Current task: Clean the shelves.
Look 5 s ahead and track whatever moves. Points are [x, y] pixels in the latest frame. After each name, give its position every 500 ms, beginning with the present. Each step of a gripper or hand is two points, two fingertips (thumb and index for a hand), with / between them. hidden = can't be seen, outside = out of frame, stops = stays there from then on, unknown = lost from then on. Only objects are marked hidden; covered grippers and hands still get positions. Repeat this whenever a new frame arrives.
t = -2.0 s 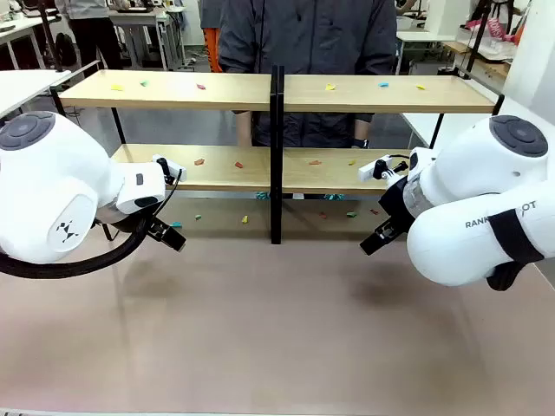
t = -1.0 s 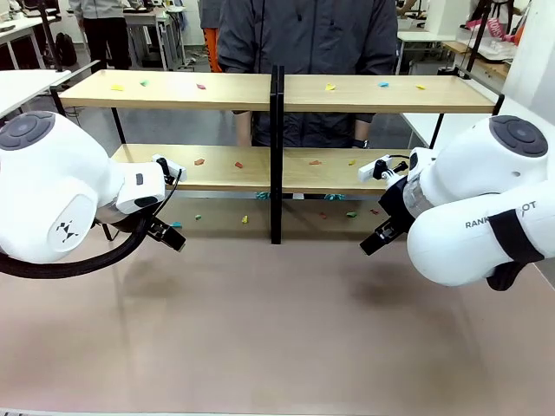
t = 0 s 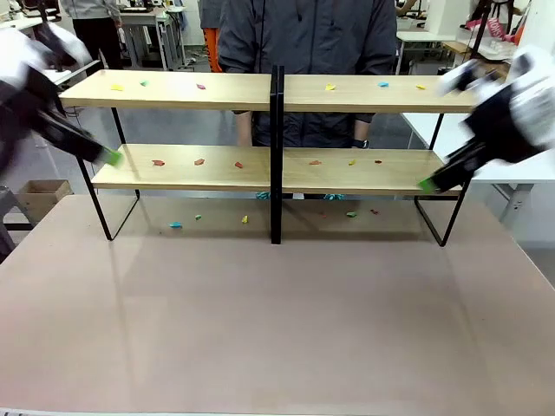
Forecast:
turquoise microfiber duster: [328, 184] [326, 167] [324, 150] [321, 111] [338, 41] [356, 6] [377, 7] [400, 16] [418, 27] [415, 25] [413, 24]
hand on the right: [350, 174]/[356, 185] [345, 162]/[351, 172] [339, 149]/[346, 159] [335, 116]/[340, 125] [358, 39]/[361, 51] [377, 3]/[383, 9] [385, 9]/[388, 12] [386, 24]/[380, 30] [388, 39]/[376, 47] [385, 37]/[374, 44] [383, 35]/[372, 42]
robot's left gripper: [123, 170]/[96, 147] outside outside outside outside outside outside stops
robot's right gripper: [446, 166]/[417, 189] outside outside outside outside outside outside outside outside outside outside

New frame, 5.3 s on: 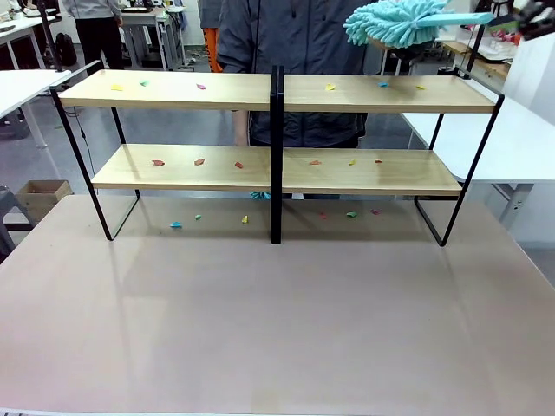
turquoise microfiber duster: [411, 23] [406, 20] [402, 21] [403, 20] [444, 21] [484, 23] [525, 24] [546, 83] [545, 94] stops
turquoise microfiber duster: [261, 186] [261, 186] [261, 186] [261, 186] [269, 187] [276, 187] [284, 188] [263, 187] [263, 186] [304, 159] [328, 163]
hand on the left: [250, 170]/[245, 181] [250, 170]/[245, 181] [250, 170]/[245, 181] [250, 170]/[245, 181] [257, 171]/[251, 182] [264, 172]/[258, 183] [271, 172]/[265, 184] [261, 184]/[256, 194] [259, 187]/[253, 197] [290, 157]/[286, 167] [315, 129]/[305, 141]
hand on the right: [382, 34]/[370, 41] [377, 31]/[365, 39] [376, 33]/[365, 41] [375, 31]/[363, 38] [373, 78]/[367, 87] [371, 125]/[370, 136] [369, 172]/[374, 185] [353, 185]/[351, 196] [351, 187]/[346, 198] [330, 157]/[331, 169] [321, 149]/[324, 161]
robot's right gripper: [489, 26]/outside [450, 31]/outside [432, 28]/[427, 0] [425, 24]/[424, 15] [421, 27]/[419, 20] [465, 20]/[463, 12] outside outside outside stops

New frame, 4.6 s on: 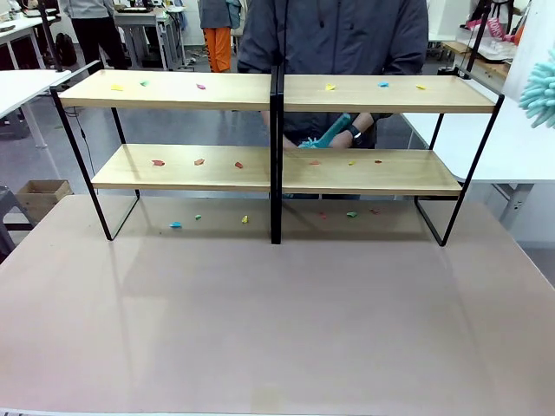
turquoise microfiber duster: [545, 94] [545, 94] [530, 56] [499, 65] [477, 245] [464, 258] [265, 177] [240, 178] [207, 159] [217, 151] [229, 152]
turquoise microfiber duster: [314, 152] [332, 166] [287, 83] [263, 11] [247, 38] [237, 60] [206, 58] [157, 58] [123, 57] [107, 57] [99, 44]
hand on the left: [297, 149]/[294, 159] [320, 124]/[308, 136] [262, 52]/[255, 61] [231, 7]/[225, 17] [249, 10]/[239, 14] [236, 23]/[245, 33] [214, 28]/[227, 41] [193, 36]/[184, 34] [174, 37]/[160, 31] [161, 37]/[146, 30] [158, 31]/[143, 23]
hand on the right: [325, 150]/[328, 161] [320, 149]/[323, 160] [348, 167]/[351, 178] [354, 171]/[357, 182] stops
robot's right gripper: outside outside outside outside outside outside [313, 192]/[306, 194] [312, 199]/[305, 200] [226, 182]/[219, 181] [236, 181]/[229, 179] [244, 173]/[237, 172]

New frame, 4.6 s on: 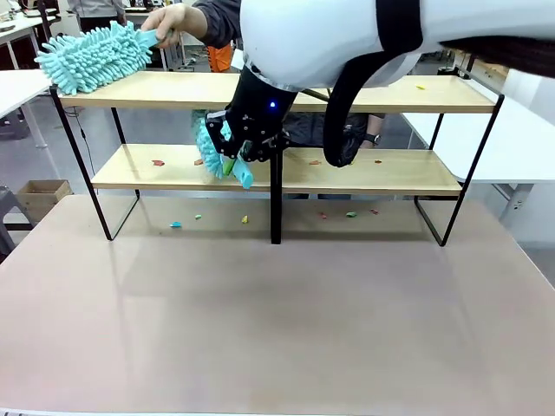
turquoise microfiber duster: [221, 150] [231, 153] [240, 156] [240, 159] [211, 162] [172, 161] [139, 158] [138, 165] [143, 159] [144, 168] [152, 183]
turquoise microfiber duster: [104, 56] [97, 41] [91, 26] [100, 20] [176, 52] [299, 185] hidden hidden hidden hidden hidden
pink paper scrap: hidden hidden hidden [140, 171] [140, 171] [140, 171] [121, 173] hidden hidden [116, 178] [99, 206]
red paper scrap: [158, 162] [158, 162] [158, 162] [158, 162] [156, 162] [146, 164] hidden hidden [124, 172] [116, 175] [124, 198]
hand on the left: [159, 37]/[143, 29] [158, 29]/[143, 21] [157, 21]/[143, 12] [164, 21]/[153, 12] [208, 61]/[205, 57] [279, 158]/[274, 168] [273, 169]/[268, 181] [269, 181]/[264, 195] [262, 185]/[257, 197] [261, 180]/[255, 191] [269, 142]/[264, 152]
hand on the right: [355, 170]/[357, 181] [355, 170]/[358, 181] [356, 169]/[359, 180] [357, 169]/[360, 180] [364, 170]/[367, 182] [379, 172]/[382, 184] [374, 177]/[376, 188] [369, 187]/[367, 199] [369, 188]/[372, 199] [369, 187]/[372, 199] [371, 182]/[371, 194]
robot's right gripper: [234, 175]/[227, 173] [251, 174]/[244, 172] [259, 186]/[253, 186] [248, 192]/[242, 192] [224, 197]/[218, 196] [193, 193]/[187, 192] [162, 188]/[155, 188] [164, 192]/[157, 192] [168, 187]/[161, 187] [172, 196]/[166, 196] [174, 206]/[168, 207]

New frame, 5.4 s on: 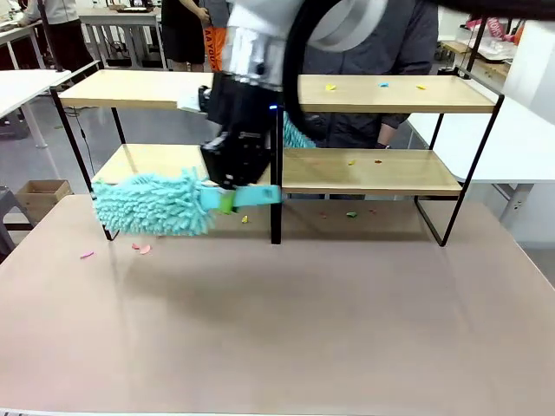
turquoise microfiber duster: [180, 202] [197, 198] [249, 194] [395, 189] [460, 114] [519, 48] [538, 32] [540, 32] [539, 33] [539, 36] [515, 85]
turquoise microfiber duster: [297, 130] [290, 97] [289, 120] [293, 182] [356, 183] [398, 180] [378, 178] [383, 174] [357, 173] [314, 179] hidden
small red paper scrap: [323, 215] [323, 215] [323, 215] hidden hidden [444, 219] stops
green paper scrap: [351, 214] [351, 214] [351, 214] hidden hidden [451, 212] stops
dark pink paper scrap: [375, 211] [375, 211] [375, 211] hidden hidden hidden [419, 212] [436, 211] [447, 210] stops
hand on the left: [283, 82]/[276, 89] [282, 50]/[274, 62] [276, 70]/[268, 79] [306, 133]/[297, 133] [349, 139]/[340, 141] [377, 142]/[369, 147] [365, 140]/[359, 148] [367, 137]/[361, 145] [339, 139]/[333, 149] [294, 153]/[288, 163] [275, 172]/[269, 183]
hand on the right: [372, 174]/[376, 185] [382, 174]/[386, 185] [386, 172]/[389, 184] [386, 171]/[389, 182] [384, 167]/[388, 179] [384, 165]/[387, 177] [385, 167]/[388, 178] [386, 167]/[389, 179] [387, 169]/[390, 180] [387, 173]/[390, 185] [374, 185]/[373, 197]
robot's right gripper: [232, 211]/[226, 212] [261, 213]/[256, 212] [320, 211]/[316, 209] [484, 227]/[482, 223] [505, 206]/[504, 202] outside outside outside outside outside outside

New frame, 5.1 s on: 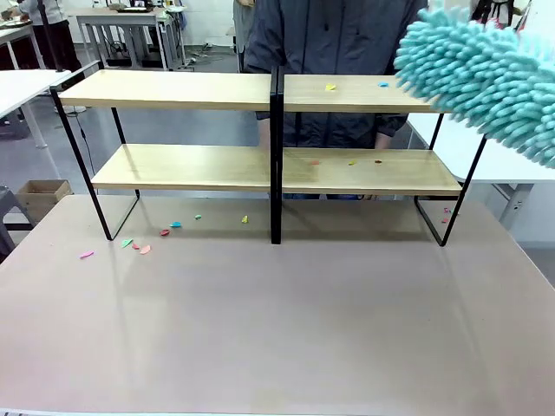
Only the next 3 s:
turquoise microfiber duster: [510, 97] [498, 86] [425, 45] [384, 81] [382, 87] [442, 66] [503, 45]
turquoise microfiber duster: hidden hidden hidden [263, 173] [256, 155] [244, 170] [232, 185]
yellow paper scrap: [330, 87] [330, 87] [330, 87] hidden hidden hidden [551, 221]
blue paper scrap: [383, 84] [383, 84] [383, 84] hidden hidden hidden [500, 235]
small yellow paper scrap: hidden hidden [421, 87] hidden hidden hidden [447, 216]
hand on the left: [271, 175]/[265, 186] [263, 186]/[258, 198] [265, 185]/[261, 197] [266, 146]/[261, 156] [256, 114]/[248, 123] [248, 126]/[239, 131] [241, 139]/[230, 140]
hand on the right: [370, 188]/[369, 199] [366, 190]/[371, 200] [366, 189]/[369, 199] [363, 172]/[366, 184] [371, 163]/[372, 174] [361, 160]/[363, 171] [350, 157]/[353, 168]
robot's right gripper: outside outside [477, 71]/[471, 69] [425, 103]/[418, 102] [421, 114]/[415, 113] [490, 108]/[482, 107] outside

